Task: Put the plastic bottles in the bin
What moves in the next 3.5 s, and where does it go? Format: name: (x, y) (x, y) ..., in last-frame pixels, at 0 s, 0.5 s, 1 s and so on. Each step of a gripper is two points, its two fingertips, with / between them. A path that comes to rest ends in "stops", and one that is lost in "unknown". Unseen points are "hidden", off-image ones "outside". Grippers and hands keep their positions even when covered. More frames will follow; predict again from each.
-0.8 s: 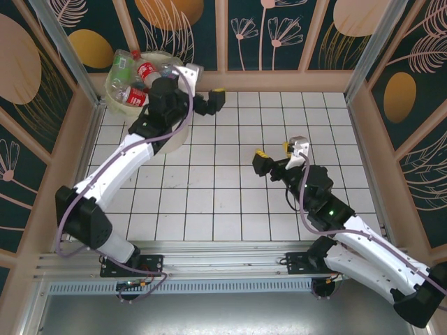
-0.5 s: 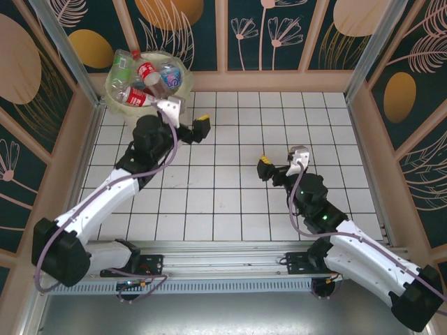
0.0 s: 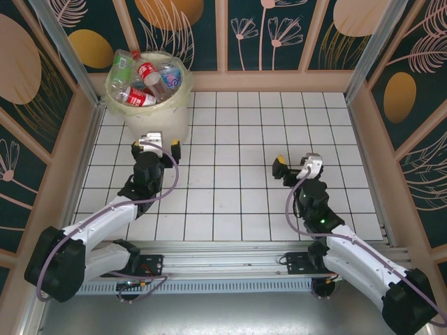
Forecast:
robot's left gripper: (145, 140)/(172, 140) (115, 158)/(142, 151) (113, 162)/(139, 155) (116, 147)/(141, 142) (118, 155)/(143, 150) (123, 152)/(147, 150) stops
robot's right gripper: (281, 156)/(307, 158) (292, 156)/(317, 161) (301, 154)/(327, 159) (306, 152)/(331, 158) (308, 153)/(333, 159) (300, 155)/(324, 158) (301, 149)/(324, 152) (301, 152)/(324, 154)

